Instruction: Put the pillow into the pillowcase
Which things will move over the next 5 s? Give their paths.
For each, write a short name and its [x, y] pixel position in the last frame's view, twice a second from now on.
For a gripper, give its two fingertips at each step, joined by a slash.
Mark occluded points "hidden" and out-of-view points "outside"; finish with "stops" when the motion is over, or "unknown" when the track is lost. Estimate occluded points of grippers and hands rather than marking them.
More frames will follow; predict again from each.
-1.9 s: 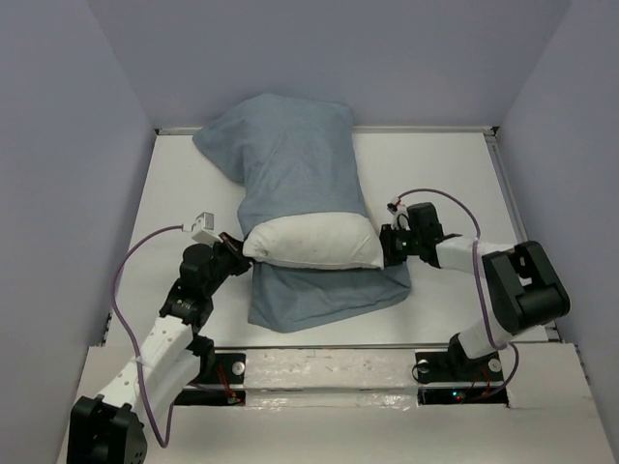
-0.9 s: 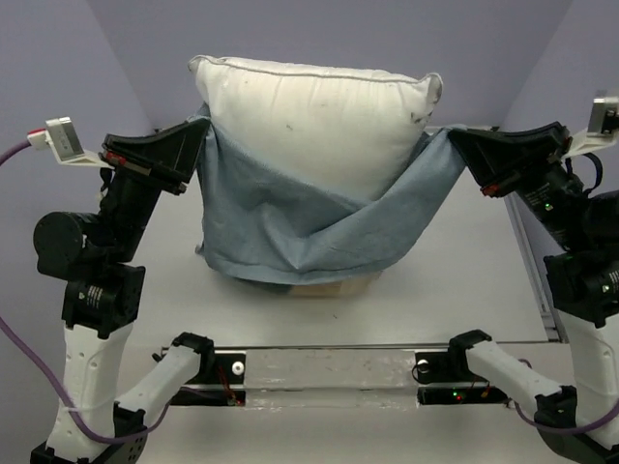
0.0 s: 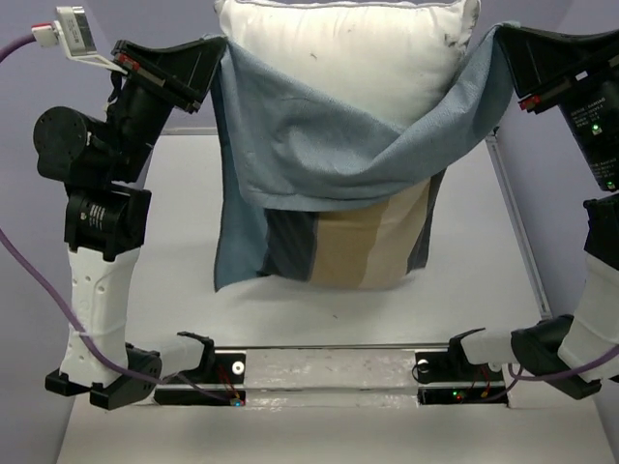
white pillow: [340, 130] [336, 171] [331, 211] [321, 169] [298, 138] [302, 184] [319, 204] [322, 204] [318, 205] [310, 206] [303, 207]
blue pillowcase: [340, 164] [333, 201] [326, 238] [317, 191] [301, 159] [299, 189] [307, 197] [309, 197] [304, 198] [296, 199] [289, 201]
robot's left gripper: [217, 37]/[217, 37] [219, 34]/[219, 34] [144, 4]/[144, 4] [191, 58]/[191, 58] [220, 28]/[220, 28] [284, 249]/[287, 250] [316, 238]/[337, 260] [374, 224]/[397, 252] [360, 200]/[382, 223] [362, 202]/[362, 202] [356, 215]/[356, 215]
robot's right gripper: [511, 23]/[511, 23] [475, 37]/[475, 37] [583, 18]/[583, 18] [509, 49]/[509, 49] [394, 24]/[394, 24] [407, 178]/[407, 178] [425, 160]/[435, 164] [439, 197]/[441, 198] [423, 218]/[426, 219] [408, 227]/[420, 232] [390, 205]/[390, 205]

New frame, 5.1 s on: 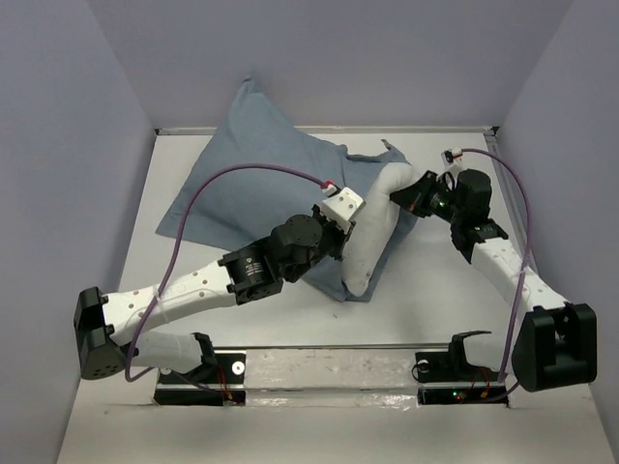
white pillow: [302, 207] [276, 226] [270, 230] [264, 229] [257, 227] [257, 230] [257, 233] [257, 236] [258, 240] [262, 238] [271, 243]
blue pillowcase: [287, 201] [260, 225] [254, 230] [249, 230] [244, 230] [242, 233] [240, 236] [239, 239] [238, 242] stops
robot's left gripper: [357, 223]/[357, 223] [387, 241]/[392, 247] [364, 198]/[396, 219] [355, 198]/[381, 215] [341, 201]/[341, 201] [332, 207]/[332, 207] [332, 210]/[332, 210] [327, 206]/[327, 206] [324, 207]/[324, 207] [329, 203]/[329, 203] [333, 212]/[333, 212]
robot's right gripper: [388, 195]/[388, 195] [377, 194]/[377, 194] [380, 189]/[391, 192] [413, 211]/[414, 211] [386, 220]/[388, 221] [351, 233]/[363, 235] [350, 213]/[366, 217] [348, 206]/[363, 206] [347, 211]/[347, 211] [337, 219]/[350, 219] [329, 212]/[332, 212]

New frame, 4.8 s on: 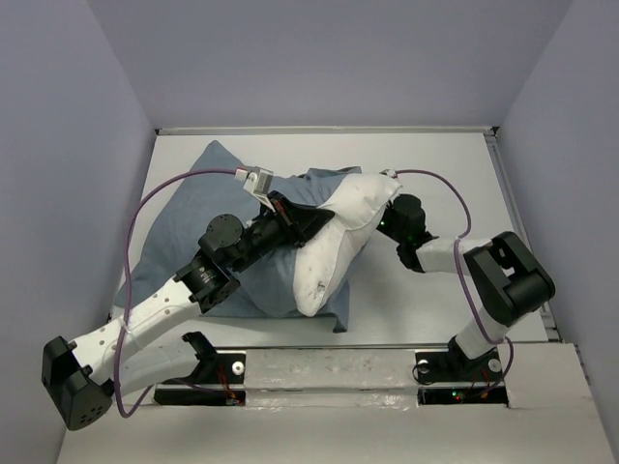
white pillow: [271, 243] [272, 243] [257, 233] [267, 242] [271, 245] [271, 242] [271, 238] [234, 231] [229, 233] [232, 237] [234, 239]
blue pillowcase: [242, 245] [243, 245] [236, 237] [240, 243] [243, 245] [249, 246] [256, 247] [238, 239] [236, 240] [239, 243] [241, 244]
robot's left gripper: [332, 210]/[332, 210] [328, 207]/[328, 207] [317, 195]/[317, 195] [329, 210]/[329, 210] [334, 215]/[334, 215] [311, 196]/[311, 196] [318, 196]/[318, 196] [306, 218]/[306, 218] stops
robot's right gripper: [330, 212]/[341, 211] [335, 220]/[335, 220] [359, 232]/[360, 232] [329, 223]/[344, 222] [327, 218]/[327, 218] [338, 242]/[338, 242] [352, 258]/[352, 258] [367, 260]/[367, 260] [315, 283]/[328, 278] [310, 296]/[315, 293] [331, 283]/[331, 283]

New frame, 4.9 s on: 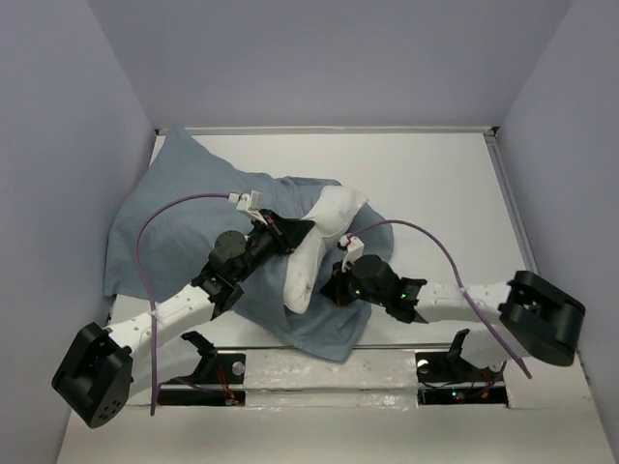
white pillow: [235, 241] [228, 231] [223, 224] [224, 230] [226, 232] [230, 236] [233, 237] [235, 239] [235, 240] [240, 240] [261, 240]
blue pillowcase: [242, 246] [237, 239] [233, 233] [234, 235] [236, 237] [239, 239] [241, 240] [243, 241] [244, 242] [249, 243] [271, 247]
robot's left gripper: [312, 220]/[312, 220] [306, 212]/[306, 212] [304, 209]/[304, 209] [306, 215]/[306, 215] [306, 217]/[306, 217] [315, 221]/[315, 221] [317, 222]/[317, 222] [317, 222]/[317, 222] [318, 224]/[318, 224] [319, 227]/[319, 227] [344, 217]/[344, 217]
robot's right gripper: [322, 288]/[322, 288] [376, 273]/[376, 273] [340, 279]/[354, 271] [318, 269]/[332, 257] [315, 284]/[330, 270] [336, 291]/[336, 291] [334, 272]/[342, 270] [320, 275]/[336, 269] [313, 292]/[328, 276] [326, 283]/[326, 283] [364, 284]/[364, 284]

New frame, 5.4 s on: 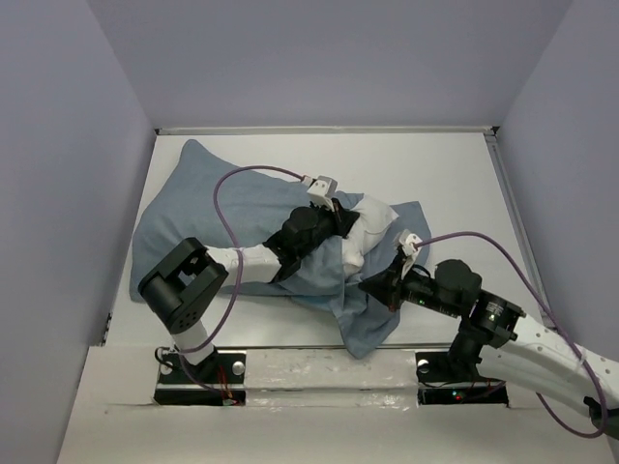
white pillow: [259, 236] [263, 244] [260, 246] [243, 253] [240, 253] [240, 253] [237, 256] [235, 260] stops
blue pillowcase: [270, 244] [269, 246] [264, 250] [251, 257] [248, 259] [249, 259] [251, 265] [245, 266] stops
robot's left gripper: [355, 213]/[355, 213] [350, 225]/[350, 225] [360, 230]/[360, 230] [324, 229]/[334, 234] [319, 198]/[348, 207] [343, 225]/[346, 226] [333, 241]/[333, 241] [326, 243]/[326, 243] stops
robot's right gripper: [355, 286]/[355, 286] [363, 262]/[363, 262] [328, 252]/[328, 252] [327, 297]/[327, 297] [327, 299]/[327, 299] [331, 299]/[331, 299] [352, 281]/[352, 280] [350, 274]/[354, 274] [341, 272]/[346, 273] [338, 269]/[349, 270] [341, 273]/[341, 273]

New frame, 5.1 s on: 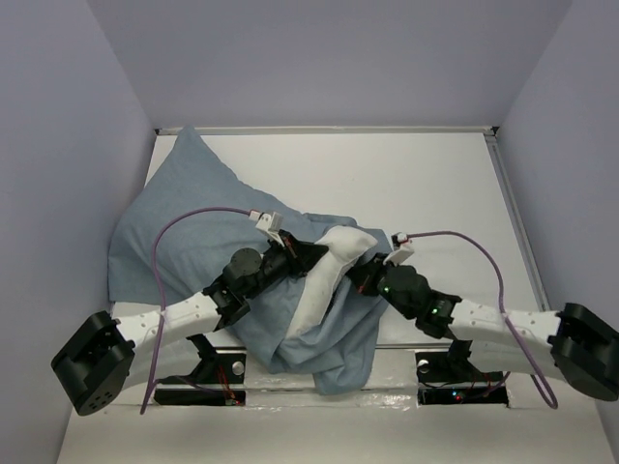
white pillow: [236, 261] [247, 252] [259, 248] [261, 249] stops
blue pillowcase: [246, 266] [262, 265] [274, 263] stops
robot's left gripper: [326, 245]/[326, 245] [330, 245]/[330, 245] [362, 245]/[362, 245] [318, 225]/[334, 232] [331, 258]/[349, 272] [345, 264]/[346, 264] [343, 234]/[343, 234] [351, 236]/[351, 236] [343, 231]/[343, 231] [343, 230]/[343, 230] [331, 242]/[331, 242]
robot's right gripper: [346, 268]/[346, 268] [404, 253]/[404, 253] [362, 231]/[362, 231] [365, 233]/[365, 233] [393, 257]/[393, 257] [379, 263]/[379, 263] [355, 238]/[355, 238] [330, 238]/[331, 238] [342, 264]/[352, 257] [318, 309]/[327, 302] [332, 251]/[332, 251]

